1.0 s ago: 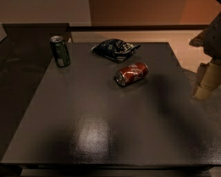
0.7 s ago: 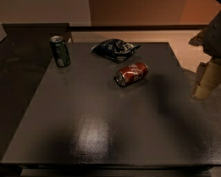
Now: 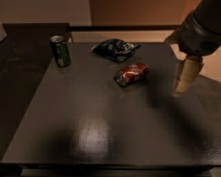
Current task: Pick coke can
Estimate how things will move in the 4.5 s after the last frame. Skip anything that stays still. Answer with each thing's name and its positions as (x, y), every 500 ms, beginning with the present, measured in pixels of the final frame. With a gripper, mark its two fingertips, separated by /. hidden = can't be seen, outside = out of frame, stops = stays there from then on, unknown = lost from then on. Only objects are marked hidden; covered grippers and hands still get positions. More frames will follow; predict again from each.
red coke can: (132, 74) (132, 74) (132, 74) (132, 74) (132, 75) (132, 75) (133, 74) (135, 70) (136, 60) (137, 52)
robot gripper: (177, 95)/(165, 42) (162, 91)/(146, 42) (153, 90)/(133, 45) (146, 89)/(126, 51) (143, 87)/(126, 59) (139, 85)/(126, 66) (138, 82)/(127, 67) (139, 77)/(128, 63) (141, 68)/(129, 52) (142, 60)/(130, 44)

